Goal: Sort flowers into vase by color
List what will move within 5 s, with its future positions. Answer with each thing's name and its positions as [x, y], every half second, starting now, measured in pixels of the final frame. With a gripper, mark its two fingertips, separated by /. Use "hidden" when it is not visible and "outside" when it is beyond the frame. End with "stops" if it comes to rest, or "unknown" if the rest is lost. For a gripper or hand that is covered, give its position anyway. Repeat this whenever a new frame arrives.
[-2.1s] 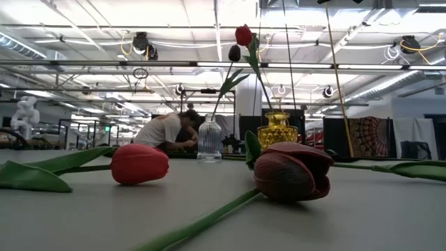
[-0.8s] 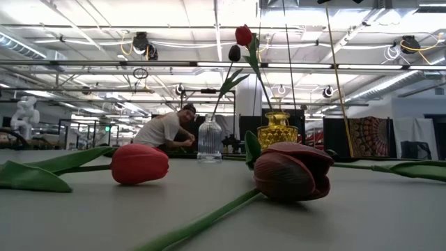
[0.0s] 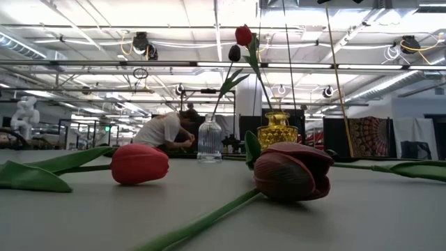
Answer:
robot's left gripper: outside outside outside outside outside outside outside outside outside [161, 34]/[155, 17] [155, 70]/[145, 57]

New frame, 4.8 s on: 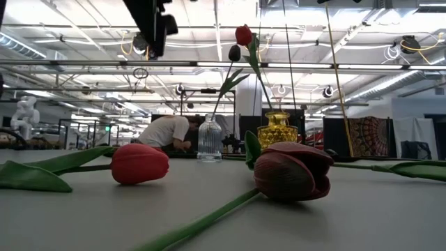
robot's left gripper: [158, 55]/[149, 41] [155, 96]/[145, 82] [141, 113]/[128, 95] [134, 101]/[114, 74] [145, 111]/[130, 90] [156, 135]/[143, 121] [148, 148]/[134, 131] [135, 151]/[114, 127] [124, 149]/[107, 122] [150, 156]/[138, 140] [146, 172]/[140, 155]

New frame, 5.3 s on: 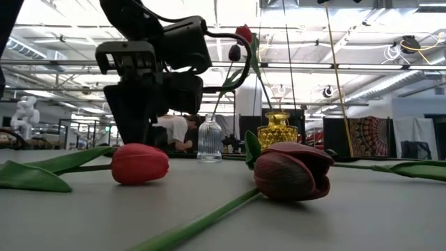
red tulip with green leaves: [86, 169] [86, 169] [86, 169] [86, 169] [86, 169] [86, 169] [86, 170] [85, 163] [85, 145] [85, 127] [100, 111]
robot's left gripper: [134, 176]/[126, 157] [97, 172]/[88, 145] [70, 165]/[58, 129] [89, 179]/[76, 154] [73, 181]/[56, 154] [67, 181]/[50, 153] [67, 179]/[54, 157] [62, 170]/[61, 167] [46, 159]/[45, 158] [46, 122]/[46, 121] [88, 102]/[87, 102]

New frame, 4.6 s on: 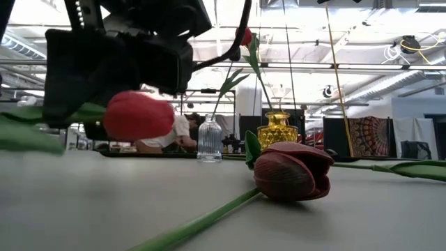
red tulip with green leaves: [85, 123] [104, 111] [123, 120] [145, 110] [162, 98] [175, 82] [164, 59] [106, 40] hidden hidden hidden
thin green flower stem: hidden [29, 148] [34, 159] [44, 159] [49, 161] [45, 165] stops
robot's left gripper: [50, 116]/[49, 116] [94, 104]/[94, 104] [133, 112]/[133, 112] [165, 93]/[165, 92] [188, 90]/[187, 89] [206, 64]/[205, 63] [234, 40]/[233, 39] outside outside outside outside

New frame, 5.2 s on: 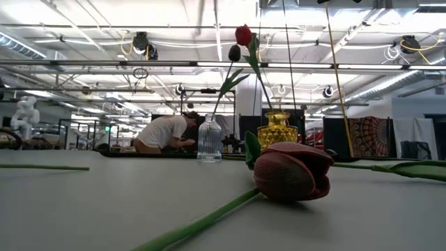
red tulip with green leaves: [203, 10] [222, 18] [229, 17] [231, 16] [239, 10] [244, 5] hidden [250, 3] [251, 2] hidden hidden
robot's right gripper: outside/[316, 4] outside/[312, 1] outside outside outside outside outside outside outside outside outside

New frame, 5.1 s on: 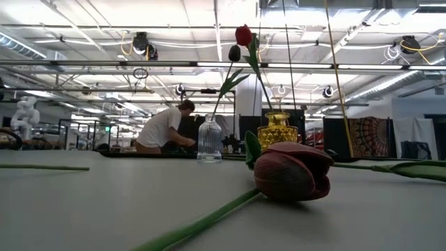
red tulip with green leaves: hidden hidden hidden hidden [333, 11] [326, 21] [318, 32] [304, 38] [279, 38] [275, 39] [277, 42]
robot's right gripper: outside outside outside outside outside outside outside outside outside [263, 6]/[263, 6] [263, 14]/[263, 14]

